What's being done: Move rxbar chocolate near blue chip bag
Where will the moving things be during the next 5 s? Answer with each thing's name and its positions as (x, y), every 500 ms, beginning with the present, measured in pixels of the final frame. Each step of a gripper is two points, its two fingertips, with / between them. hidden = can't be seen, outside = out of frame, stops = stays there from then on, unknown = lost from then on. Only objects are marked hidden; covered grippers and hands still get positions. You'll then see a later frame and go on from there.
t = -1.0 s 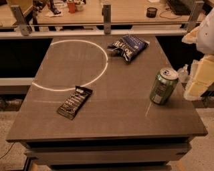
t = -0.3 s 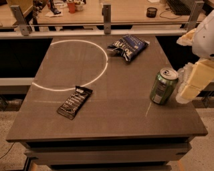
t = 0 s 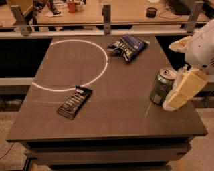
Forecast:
black rxbar chocolate bar: (75, 103) (75, 103) (75, 103) (75, 103) (75, 103) (75, 103) (75, 103) (75, 103) (75, 103) (73, 104) (69, 108)
robot gripper with yellow padded fingers: (166, 107)/(170, 47) (148, 114)/(164, 55) (132, 117)/(152, 61) (117, 118)/(137, 62) (101, 119)/(122, 65) (85, 121)/(107, 69) (73, 123)/(96, 74) (63, 125)/(88, 80) (56, 126)/(82, 86) (57, 122)/(79, 92) (56, 120)/(74, 98)

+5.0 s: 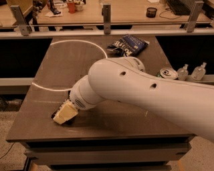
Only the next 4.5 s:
black rxbar chocolate bar: (69, 108) (68, 106) (73, 101) (84, 89) (101, 70) (117, 56) (129, 49) (131, 49) (133, 49) (139, 47)
robot gripper with yellow padded fingers: (56, 120)/(74, 98) (57, 117)/(73, 99) (62, 111)/(77, 94) (72, 98)/(88, 83) (90, 79)/(105, 66) (105, 64)/(121, 52) (118, 56)/(133, 46) (120, 56)/(135, 45) (123, 56)/(137, 46) (130, 53)/(143, 44)

